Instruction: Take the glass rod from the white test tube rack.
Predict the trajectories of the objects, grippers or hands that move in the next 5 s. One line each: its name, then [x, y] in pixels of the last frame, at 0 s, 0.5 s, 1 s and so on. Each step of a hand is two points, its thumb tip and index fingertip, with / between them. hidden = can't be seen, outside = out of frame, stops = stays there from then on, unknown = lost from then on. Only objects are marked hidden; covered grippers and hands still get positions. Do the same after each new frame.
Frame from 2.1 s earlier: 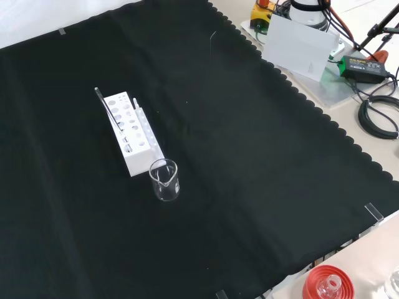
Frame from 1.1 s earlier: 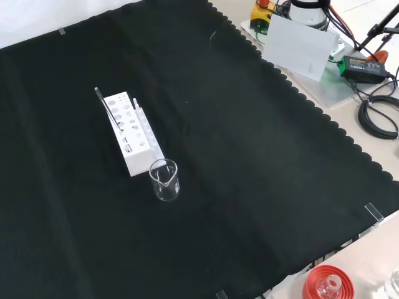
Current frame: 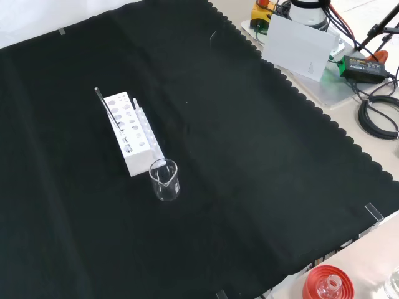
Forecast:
white five-fingered robot hand: outside outside outside outside outside [143, 8]/[105, 0] [136, 19]/[95, 11] [126, 32]/[82, 26] [117, 45]/[69, 40] [111, 57]/[63, 53] [108, 67]/[63, 66]

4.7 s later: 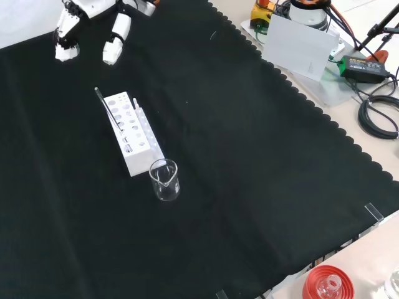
white five-fingered robot hand: [108, 61]/[61, 58] [108, 72]/[64, 71] [110, 78]/[67, 80] [112, 85]/[71, 88] [116, 95]/[77, 98] [115, 104]/[79, 108] [113, 107]/[83, 110] [112, 104]/[87, 108] [110, 103]/[90, 108] [107, 103]/[93, 108] [106, 102]/[95, 106]

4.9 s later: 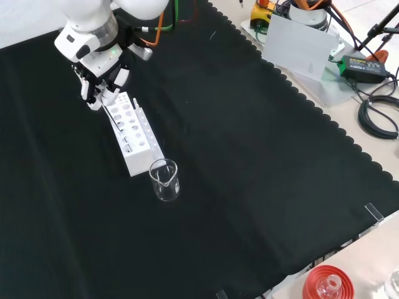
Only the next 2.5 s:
clear glass rod: [115, 123] [116, 119] [117, 111] [117, 100] [120, 85] [127, 79]
white five-fingered robot hand: [106, 103]/[95, 108] [106, 94]/[96, 99] [110, 82]/[99, 87] [113, 70]/[101, 75] [119, 52]/[107, 57] [128, 44]/[115, 49]

